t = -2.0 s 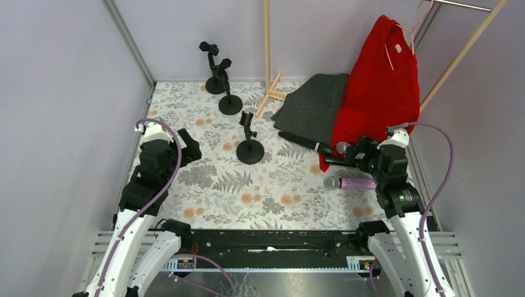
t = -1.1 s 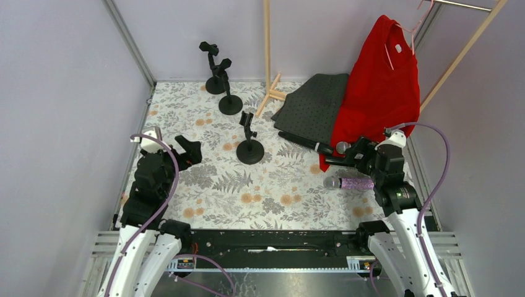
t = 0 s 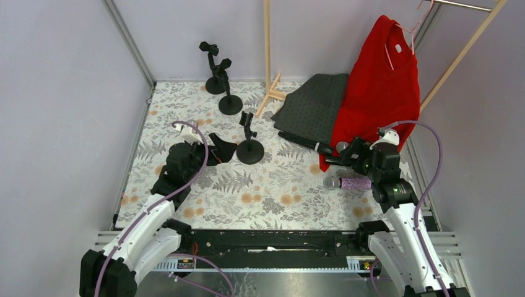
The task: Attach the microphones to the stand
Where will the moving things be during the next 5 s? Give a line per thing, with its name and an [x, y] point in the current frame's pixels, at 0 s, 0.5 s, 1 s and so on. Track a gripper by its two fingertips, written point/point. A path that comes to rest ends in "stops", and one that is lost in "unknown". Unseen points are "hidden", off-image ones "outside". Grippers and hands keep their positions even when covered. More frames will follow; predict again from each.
black round-base microphone stand: [249, 140] [249, 140] [249, 140] [249, 140] [250, 144] [252, 148] [255, 163] [261, 172] stops
robot's left gripper: [219, 147]/[236, 144] [235, 146]/[254, 150] [238, 139]/[257, 143] [245, 127]/[258, 130] [248, 124]/[255, 125] [250, 127]/[255, 129] [255, 148]/[259, 151] [269, 162]/[271, 167] stops
robot's right gripper: [341, 152]/[363, 160] [340, 153]/[361, 161] [340, 153]/[361, 161] [340, 153]/[361, 161] [340, 153]/[361, 161] [341, 153]/[362, 161] [343, 152]/[363, 163] [342, 151]/[362, 162] [336, 152]/[355, 164] [340, 156]/[357, 172] [328, 153]/[343, 168]

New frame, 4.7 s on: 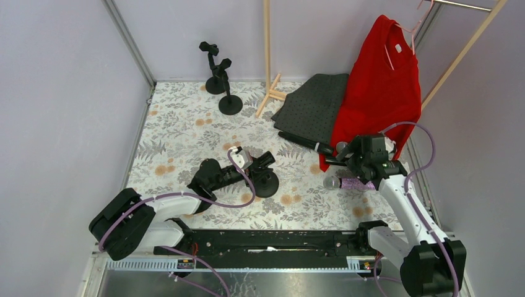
black microphone: [306, 143] [306, 143] [306, 143] [306, 143] [306, 143] [306, 142] [304, 151] [301, 167] [304, 176] stops
robot's right gripper: [337, 157]/[354, 172] [310, 147]/[325, 162] [309, 132]/[319, 151] [308, 134]/[317, 153] [308, 136]/[317, 150] [310, 139]/[315, 146] [301, 135]/[309, 138] [295, 166]/[303, 165] [298, 174]/[308, 172] [295, 169]/[310, 166] [298, 165]/[304, 164]

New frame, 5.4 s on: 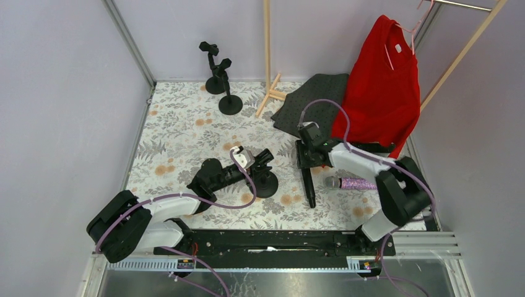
black microphone: [307, 174] [312, 167] [317, 165] [322, 166] [327, 166] [330, 168] [332, 170] stops
robot's left gripper: [269, 161]/[272, 166] [260, 150]/[273, 169] [253, 155]/[267, 173] [237, 162]/[252, 174] [220, 153]/[236, 145] [232, 153]/[245, 139] [240, 156]/[256, 139] [251, 165]/[267, 148] [254, 167]/[272, 150] [255, 166]/[271, 153] [257, 161]/[270, 154]
robot's right gripper: [300, 164]/[308, 163] [307, 147]/[315, 148] [316, 143]/[324, 144] [322, 144]/[330, 145] [326, 150]/[334, 151] [331, 151]/[340, 154] [334, 153]/[342, 156] [335, 154]/[344, 157] stops

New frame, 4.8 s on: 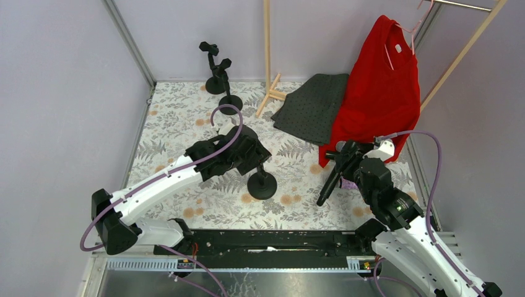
black round-base microphone stand: [262, 176] [264, 169] [271, 162] [276, 163] [280, 171] stops
robot's left gripper: [256, 164]/[269, 154] [262, 156]/[275, 153] [273, 148]/[284, 154] [278, 146]/[287, 154] [281, 152]/[289, 161] [278, 151]/[294, 166] [267, 143]/[283, 161] [255, 158]/[269, 176] [264, 160]/[277, 182] [269, 156]/[283, 173] [281, 152]/[291, 165]
robot's right gripper: [337, 156]/[346, 160] [338, 157]/[346, 160] [338, 157]/[347, 160] [338, 157]/[347, 160] [338, 157]/[347, 160] [339, 158]/[348, 161] [340, 157]/[349, 161] [342, 155]/[351, 157] [341, 153]/[350, 155] [337, 152]/[346, 153] [338, 148]/[347, 148]

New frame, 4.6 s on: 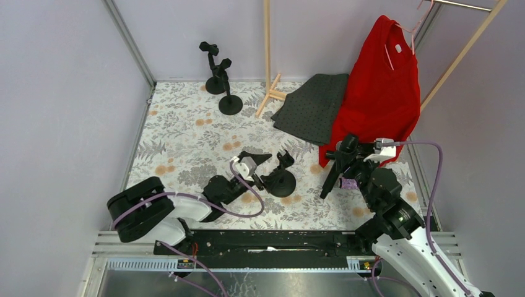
black round-base microphone stand: [281, 175] [283, 175] [284, 175] [286, 177] [291, 187] [293, 194] stops
black microphone: [338, 165] [339, 163] [340, 161] [340, 159] [332, 157] [325, 162] [316, 164] [306, 163] [304, 165] stops
robot's left gripper: [273, 155]/[286, 170] [283, 154]/[292, 165] [286, 156]/[293, 164] [292, 157]/[295, 161] [297, 165]/[299, 169] [299, 172]/[301, 175] [299, 172]/[301, 176] [300, 173]/[301, 177] [299, 174]/[301, 177] [298, 172]/[300, 176] [295, 170]/[297, 174]
robot's right gripper: [336, 151]/[345, 152] [338, 148]/[347, 147] [337, 148]/[346, 147] [335, 149]/[344, 146] [326, 154]/[334, 145] [317, 164]/[322, 150] [307, 166]/[311, 151] [299, 167]/[302, 153] [297, 168]/[300, 154] stops

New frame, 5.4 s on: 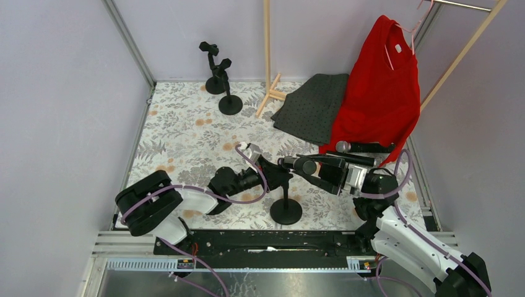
black round-base microphone stand: [285, 194] [284, 194] [282, 193] [280, 193] [279, 193] [278, 193] [278, 193] [279, 195] [280, 195] [280, 196] [259, 173]
black microphone: [300, 165] [296, 162] [292, 160] [290, 160] [287, 159] [285, 160] [285, 160] [285, 164] [283, 166] [278, 172] [269, 154]
robot's left gripper: [292, 171]/[294, 174] [291, 170]/[293, 174] [288, 170]/[290, 173] [287, 170]/[289, 174] [285, 171]/[287, 175] [285, 172]/[287, 176] [285, 172]/[288, 176] [286, 175]/[288, 179] [288, 175]/[290, 180] [285, 176]/[286, 181] [265, 155]/[269, 159]
robot's right gripper: [292, 168]/[296, 155] [289, 165]/[293, 153] [285, 163]/[289, 150] [283, 162]/[287, 150] [279, 163]/[282, 151] [277, 163]/[281, 152] [277, 164]/[280, 153] [278, 168]/[281, 156] [276, 173]/[279, 154] [284, 177]/[288, 151] [298, 176]/[307, 152]

